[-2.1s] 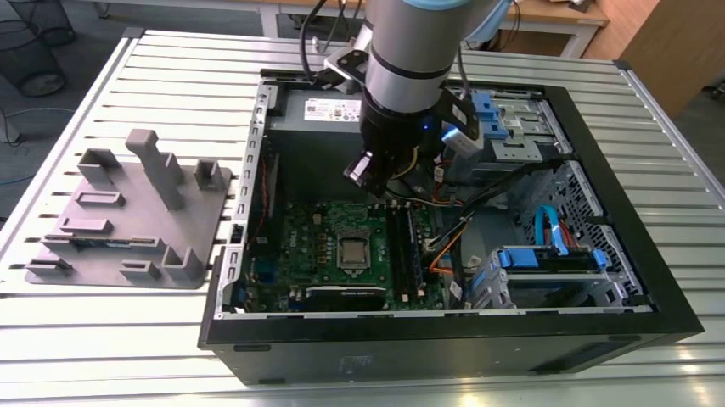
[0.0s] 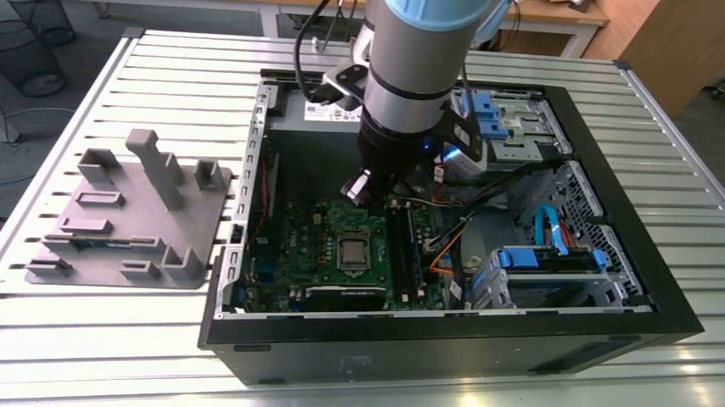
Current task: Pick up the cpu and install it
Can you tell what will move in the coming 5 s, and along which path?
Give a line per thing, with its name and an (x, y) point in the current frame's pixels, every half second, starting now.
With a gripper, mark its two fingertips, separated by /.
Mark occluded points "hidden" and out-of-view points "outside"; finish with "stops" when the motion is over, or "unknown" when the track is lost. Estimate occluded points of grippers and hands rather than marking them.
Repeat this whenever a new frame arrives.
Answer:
gripper: (379, 212)/(379, 213) (379, 214)/(379, 215) (380, 216)/(379, 216) (380, 217)/(380, 218) (380, 223)/(380, 223) (381, 228)/(380, 228) (381, 232)/(380, 232) (380, 235)/(380, 235) (380, 238)/(379, 238) stops

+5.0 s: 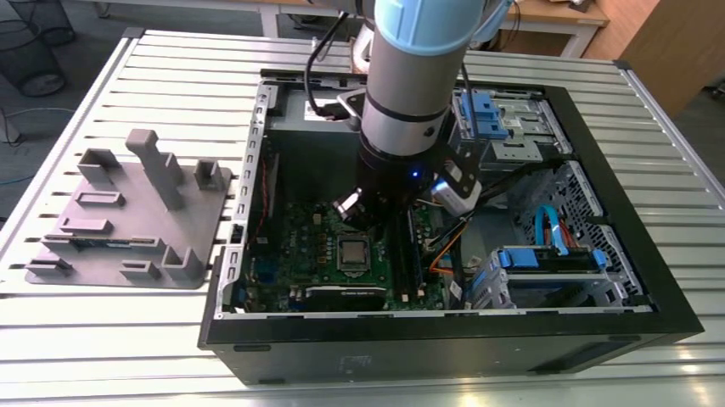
metal CPU socket lever: (372, 227) (372, 229) (372, 230) (372, 232) (373, 234) (373, 237) (373, 240) (373, 242) stops
gripper: (379, 241)/(379, 241) (379, 243)/(379, 243) (379, 245)/(378, 245) (379, 248)/(378, 248) (379, 251)/(378, 251) (379, 254)/(378, 254) (379, 258)/(379, 259) (379, 261)/(379, 261) stops

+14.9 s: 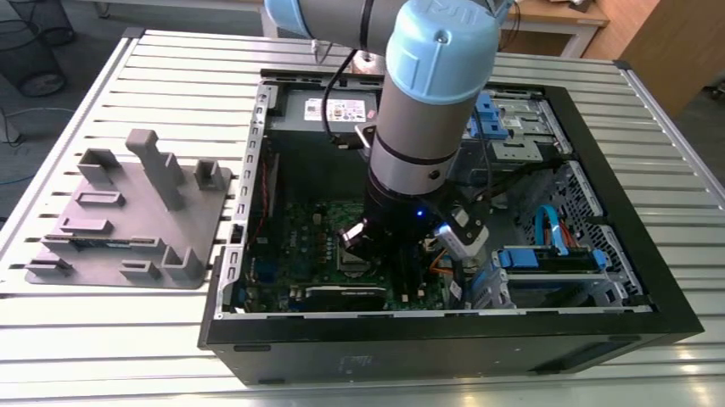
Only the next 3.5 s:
gripper: (387, 270)/(387, 270) (388, 268)/(387, 268) (383, 268)/(383, 268) (374, 264)/(373, 264) (370, 260)/(370, 260) (371, 256)/(370, 256) (364, 254)/(364, 254) (365, 250)/(364, 250)

